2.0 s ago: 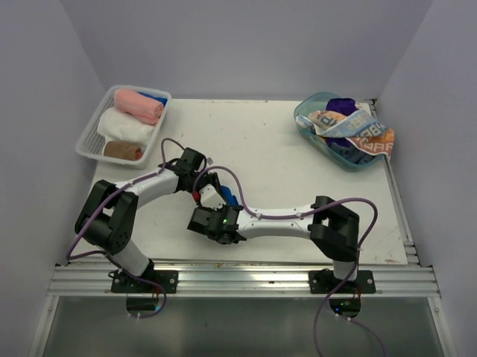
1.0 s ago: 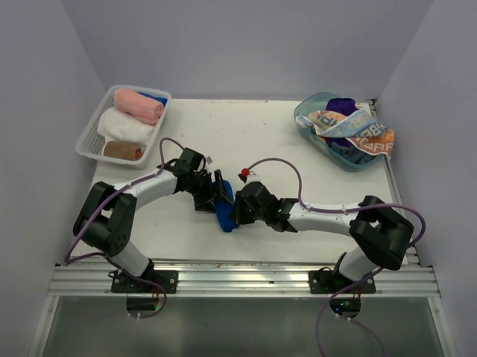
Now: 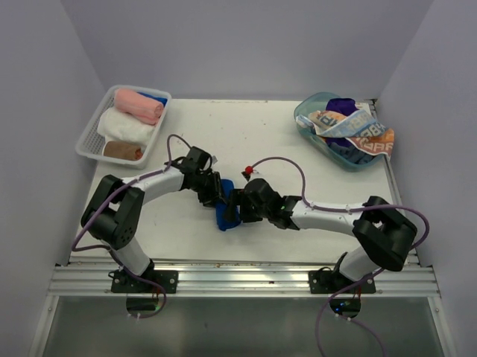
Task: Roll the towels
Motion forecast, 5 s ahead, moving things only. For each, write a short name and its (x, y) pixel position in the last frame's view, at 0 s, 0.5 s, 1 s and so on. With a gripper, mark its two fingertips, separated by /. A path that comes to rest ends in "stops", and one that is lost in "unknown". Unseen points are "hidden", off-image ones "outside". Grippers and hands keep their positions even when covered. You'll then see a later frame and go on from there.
rolled blue towel: (227, 205) (204, 168) (143, 113) (126, 126) (124, 136) stops
RABBIT print towel: (349, 129) (349, 129) (349, 129) (349, 129) (349, 129) (349, 129) (348, 129) (346, 129) (343, 129) (345, 131) (329, 128)
robot's left gripper: (223, 206)/(229, 204) (211, 166)/(216, 163) (140, 111)/(143, 106) (123, 130)/(125, 125) (122, 148)/(130, 131) (113, 143)/(125, 125) (139, 123)/(160, 111) (203, 155)/(225, 153) (205, 160)/(227, 160) (206, 159)/(229, 159) (196, 148)/(219, 146)
robot's right gripper: (223, 216)/(240, 214) (261, 187)/(283, 189) (272, 188)/(296, 189) (266, 193)/(289, 193) (266, 191)/(289, 191) (272, 182)/(298, 182) (319, 146)/(342, 159) (334, 122)/(350, 136) (342, 127)/(342, 127) (363, 103)/(363, 103) (328, 102)/(329, 102)

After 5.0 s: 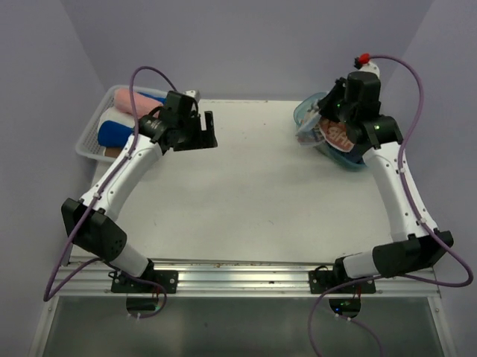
RABBIT print towel: (328, 128) (239, 197) (230, 205) (231, 204) (233, 194) (237, 156) (250, 193) stops
robot's left gripper: (194, 147)/(216, 144) (178, 143)/(200, 138) (182, 210)/(203, 206) (179, 224)/(195, 222) (192, 202)/(192, 202) (175, 124)/(175, 124) (174, 147)/(191, 139) (172, 195)/(186, 191) (180, 193)/(186, 191) (183, 185)/(183, 185) (177, 188)/(190, 184)
robot's right gripper: (322, 103)/(323, 103) (267, 181)/(288, 183) (281, 197)/(299, 202) (277, 198)/(288, 201) (286, 177)/(286, 177) (314, 122)/(314, 122) (309, 204)/(322, 209) (305, 202)/(318, 208) (297, 197)/(314, 204) (285, 180)/(303, 184) (264, 170)/(281, 170)

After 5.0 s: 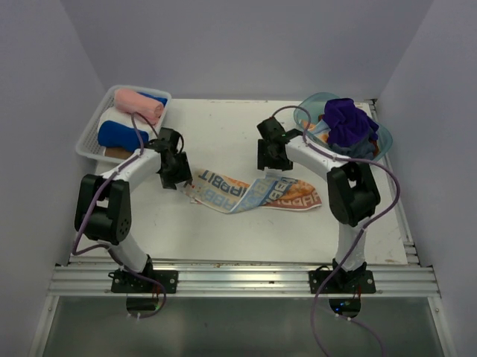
RABBIT print towel: (250, 193) (250, 193) (251, 191) (253, 190) (252, 192) (252, 193) (253, 193) (248, 147) (243, 122) (239, 178) (239, 178)
robot's left gripper: (177, 188)/(190, 183) (184, 191)/(184, 191) (182, 177)/(182, 177) (182, 177)/(182, 176) (178, 192)/(188, 190) (181, 191)/(188, 189) (189, 185)/(189, 185) (194, 130)/(194, 130) (171, 121)/(171, 121) (178, 192)/(178, 192) (176, 190)/(176, 190)
robot's right gripper: (265, 169)/(282, 169) (272, 175)/(272, 175) (285, 163)/(285, 163) (298, 163)/(298, 163) (309, 177)/(309, 177) (309, 183)/(309, 183) (308, 184)/(308, 184) (309, 155)/(309, 155) (318, 147)/(325, 149) (308, 202)/(321, 209) (299, 199)/(312, 205)

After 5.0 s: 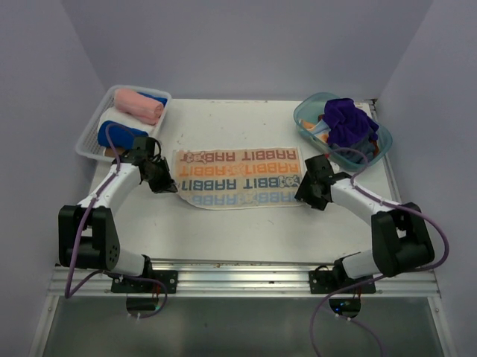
RABBIT print towel: (239, 178) (239, 177) (242, 164) (247, 148) (246, 194) (245, 202) (245, 204) (245, 206) stops
robot's left gripper: (176, 190)/(176, 190) (176, 187)/(176, 187) (172, 150)/(172, 150) (151, 119)/(151, 119) (141, 163)/(141, 163) (171, 180)/(171, 180) (171, 171)/(171, 171) (171, 200)/(171, 200) (170, 207)/(170, 207) (172, 220)/(172, 220) (172, 221)/(172, 221)
robot's right gripper: (299, 199)/(312, 205) (304, 199)/(304, 199) (314, 162)/(314, 162) (347, 139)/(347, 140) (353, 188)/(353, 188) (318, 183)/(318, 183) (311, 171)/(312, 171) (315, 199)/(315, 199) (315, 207)/(316, 207) (317, 213)/(317, 213) (317, 215)/(317, 215)

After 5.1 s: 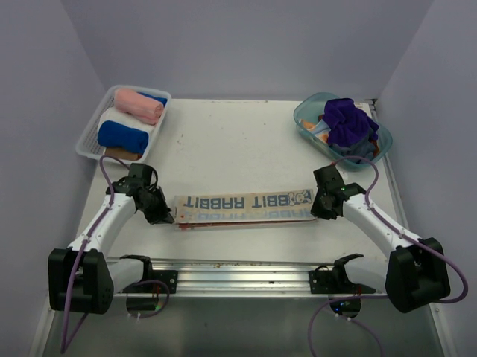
RABBIT print towel: (245, 209) (245, 210) (245, 210) (245, 210) (245, 210) (237, 214) (237, 214) (238, 215) (256, 209) (260, 208) (249, 211)
robot's left gripper: (173, 221)/(173, 221) (171, 200)/(178, 197) (188, 201)/(192, 200) (185, 189)/(189, 188) (183, 198)/(186, 196) (178, 190)/(182, 188) (170, 182)/(174, 181) (173, 202)/(176, 200) (204, 208)/(208, 207) (202, 207)/(206, 206) (198, 216)/(200, 216)
robot's right gripper: (317, 215)/(317, 215) (316, 201)/(321, 202) (306, 193)/(306, 193) (312, 190)/(312, 190) (312, 195)/(312, 195) (300, 210)/(305, 211) (306, 219)/(317, 222) (308, 224)/(308, 224) (329, 196)/(329, 196) (303, 180)/(303, 180) (259, 190)/(259, 190)

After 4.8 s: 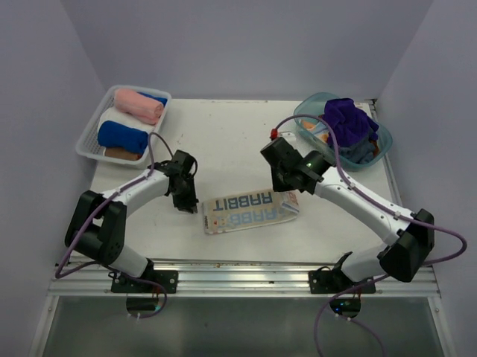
RABBIT print towel: (251, 210) (245, 212) (243, 212) (242, 212) (242, 212) (242, 212) (242, 212) (243, 212) (242, 210) stops
robot's left gripper: (194, 211)/(196, 211) (201, 215)/(203, 214) (204, 215)/(206, 214) (204, 215)/(206, 215) (198, 211)/(200, 210) (202, 200)/(210, 198) (204, 213)/(212, 211) (207, 215)/(214, 214) (210, 213)/(210, 213) (211, 206)/(211, 206) (202, 199)/(208, 197)
robot's right gripper: (280, 184)/(280, 184) (235, 201)/(235, 201) (223, 208)/(223, 208) (217, 212)/(219, 211) (235, 201)/(239, 199) (263, 200)/(267, 200) stops

